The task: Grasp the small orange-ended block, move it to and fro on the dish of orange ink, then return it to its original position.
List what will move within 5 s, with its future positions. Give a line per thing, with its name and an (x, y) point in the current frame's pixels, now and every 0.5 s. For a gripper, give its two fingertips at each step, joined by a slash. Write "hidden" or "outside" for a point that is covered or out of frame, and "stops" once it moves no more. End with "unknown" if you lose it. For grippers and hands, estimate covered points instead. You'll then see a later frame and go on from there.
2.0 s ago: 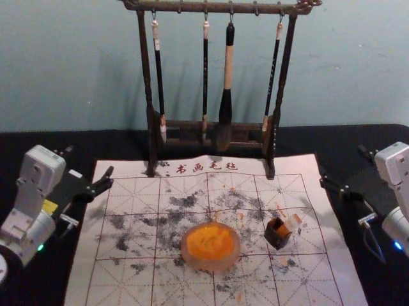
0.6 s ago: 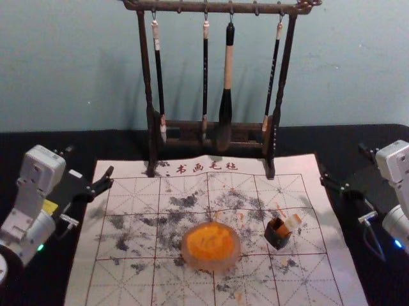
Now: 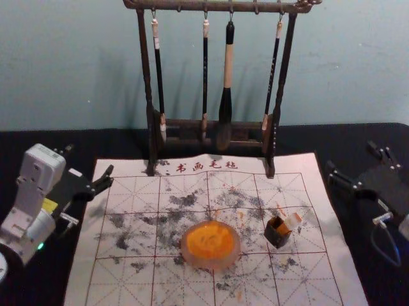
robot's right gripper: (338, 160)/(377, 144) (332, 176)/(369, 159) (307, 205)/(340, 187) (297, 224)/(328, 207) (291, 229)/(321, 212) (288, 227)/(317, 210) (288, 227)/(316, 210) (288, 227)/(316, 210) (292, 223)/(311, 212) (300, 220)/(306, 216) (303, 219)/(305, 218)

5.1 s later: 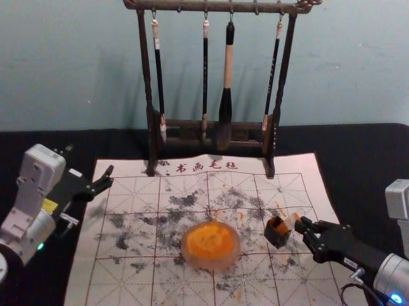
small orange ink stick with white band: (285, 228) (286, 222) (288, 209) (282, 199) (267, 199) (246, 210) (233, 212) (230, 212) (226, 217) (219, 225) (213, 237)
robot's right gripper: (303, 219)/(305, 218) (302, 217)/(305, 216) (306, 208)/(309, 206) (308, 189)/(311, 187) (290, 189)/(292, 187) (268, 198)/(270, 196) (255, 199)/(257, 196) (250, 200)/(252, 197) (251, 199)/(252, 196) (241, 209)/(243, 206) (232, 221)/(233, 218)

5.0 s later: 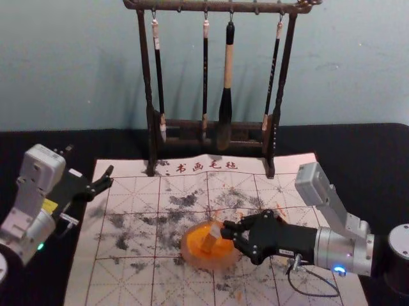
small orange ink stick with white band: (213, 237) (209, 232) (215, 225) (228, 227) (227, 233) (219, 236) (219, 230) (226, 227) (225, 234) (220, 234) (217, 228)
robot's right gripper: (232, 221)/(233, 218) (227, 218)/(229, 215) (231, 211)/(232, 208) (245, 210)/(247, 207) (248, 220)/(249, 217) (238, 223)/(239, 220) (236, 217)/(237, 214) (245, 211)/(246, 208) (246, 219)/(247, 216) (235, 223)/(237, 220) (233, 217)/(235, 214)

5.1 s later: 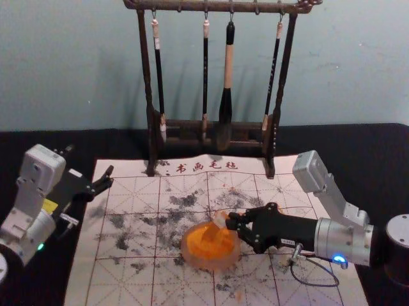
small orange ink stick with white band: (217, 226) (222, 222) (226, 233) (220, 235) (219, 229) (225, 224) (234, 219) (246, 214) (272, 211) (287, 212) (290, 216)
robot's right gripper: (235, 215)/(236, 212) (242, 208)/(244, 205) (246, 216)/(247, 214) (238, 224)/(240, 221) (237, 217)/(239, 214) (243, 211)/(244, 208) (249, 208)/(251, 206) (262, 203)/(264, 200) (289, 203)/(291, 200) (305, 204)/(308, 201) (311, 209)/(314, 206)

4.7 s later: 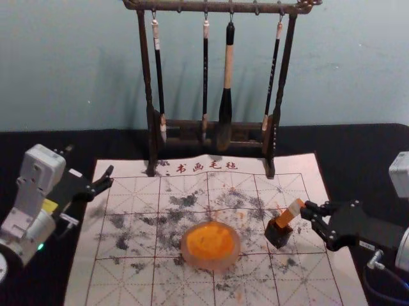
small orange ink stick with white band: (290, 213) (290, 219) (286, 225) (285, 227) (284, 227) (283, 227) (283, 227) (283, 228) (285, 227) stops
robot's right gripper: (308, 206)/(311, 203) (311, 211)/(313, 209) (305, 217)/(307, 214) (303, 220)/(306, 218) (303, 220)/(305, 217) (301, 220)/(303, 217) (301, 220)/(303, 218) (300, 220)/(303, 217) (292, 225)/(307, 210) (288, 231)/(312, 206) (305, 188)/(338, 167)

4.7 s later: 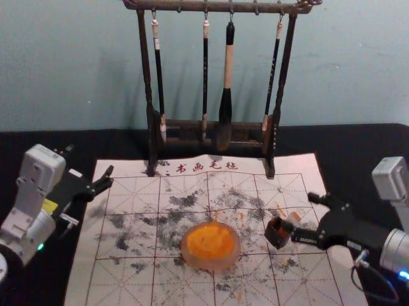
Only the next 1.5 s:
robot's right gripper: (288, 226)/(313, 201) (328, 174)/(367, 158) (336, 199)/(375, 187) (336, 198)/(375, 185)

